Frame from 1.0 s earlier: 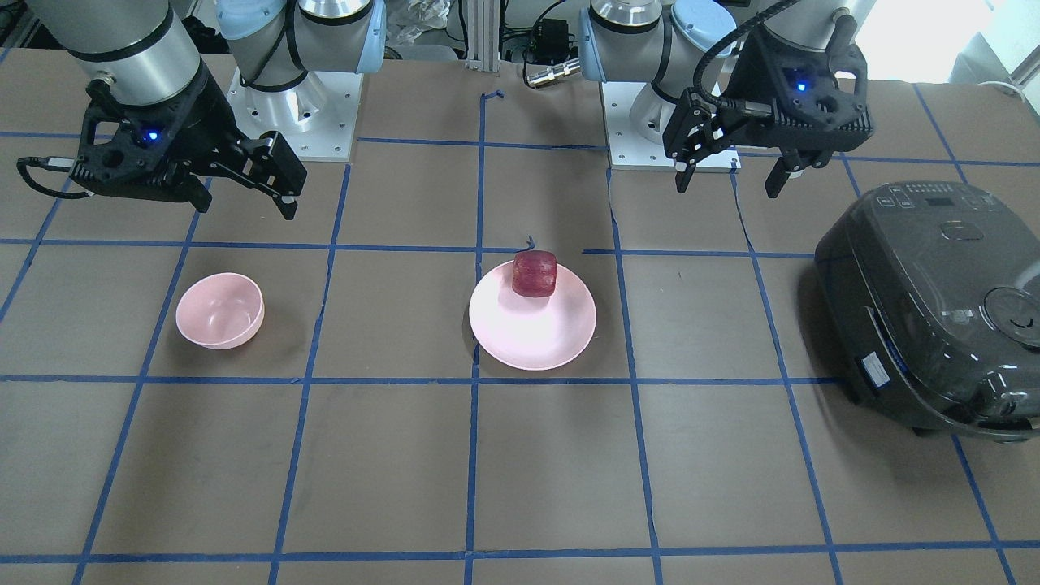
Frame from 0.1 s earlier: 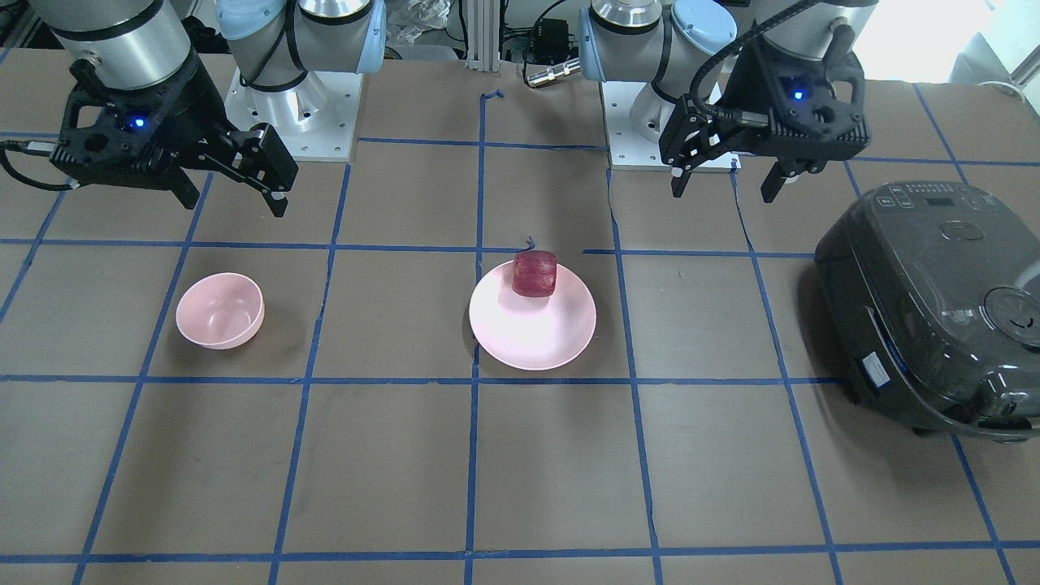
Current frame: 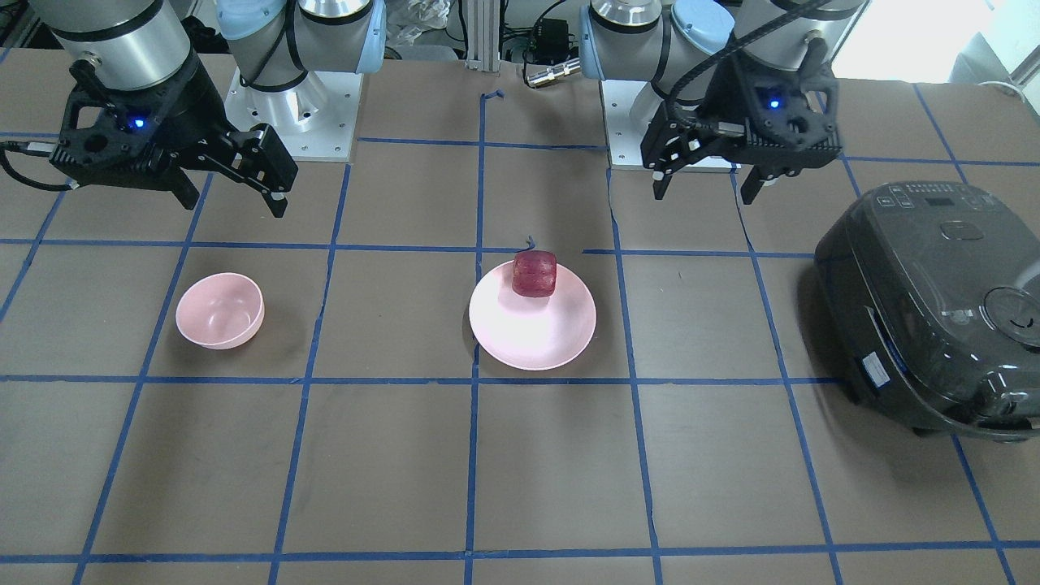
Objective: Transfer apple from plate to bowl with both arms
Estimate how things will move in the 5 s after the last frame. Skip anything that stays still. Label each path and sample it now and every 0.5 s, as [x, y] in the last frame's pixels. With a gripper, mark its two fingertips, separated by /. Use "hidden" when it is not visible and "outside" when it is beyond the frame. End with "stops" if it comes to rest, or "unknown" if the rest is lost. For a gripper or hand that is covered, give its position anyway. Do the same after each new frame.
small pink bowl: [219, 310] [219, 310] [219, 310] [219, 310] [219, 310] [219, 310] [219, 310] [221, 312] [223, 313] [239, 315] [281, 317]
robot's left gripper: [744, 199]/[664, 196] [643, 196]/[570, 196] [582, 230]/[521, 233] [566, 249]/[509, 252] [563, 272]/[508, 274] [560, 282]/[509, 283] [552, 285]/[510, 285] [559, 284]/[511, 286] [570, 278]/[519, 281] [575, 270]/[524, 274] [576, 269]/[524, 273]
robot's right gripper: [281, 211]/[200, 204] [280, 211]/[199, 204] [274, 213]/[193, 205] [247, 222]/[168, 211] [215, 256]/[141, 246] [179, 293]/[111, 289] [201, 307]/[141, 307] [221, 315]/[170, 315] [204, 316]/[196, 316] [195, 316]/[192, 316] [264, 323]/[261, 323]

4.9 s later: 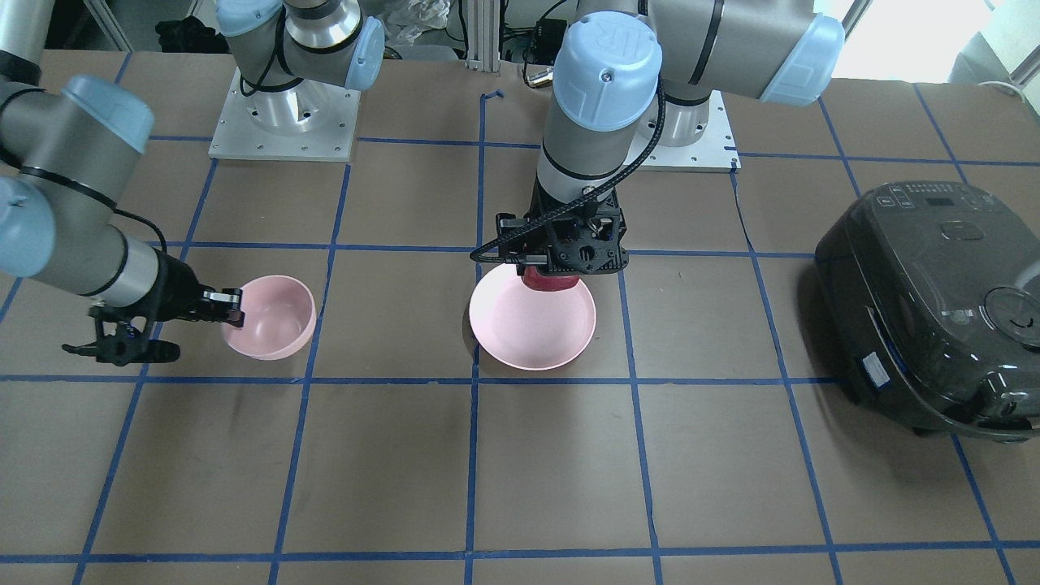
dark red apple: [549, 268] [541, 271] [534, 273] [516, 275] [488, 275] [460, 275] [434, 293] [407, 312] [381, 330] stops
small pink bowl: [270, 317] [313, 318] [355, 319] [378, 320] stops
robot's left gripper: [576, 269]/[525, 273] [571, 269]/[520, 275] [561, 273]/[513, 284] [535, 270]/[487, 283] [512, 267]/[465, 281] [443, 282]/[399, 299] [402, 300]/[360, 316] [403, 304]/[361, 320] [418, 298]/[356, 311] [495, 248]/[423, 249] [630, 173]/[552, 169]
robot's right gripper: [236, 319]/[233, 319] [326, 324]/[323, 324] [347, 322]/[344, 322] [354, 312]/[351, 312] [356, 316]/[316, 314] [264, 333]/[200, 325] [211, 311]/[144, 299] [203, 304]/[134, 292] [185, 297]/[112, 284] [222, 258]/[142, 248] [298, 220]/[218, 213]

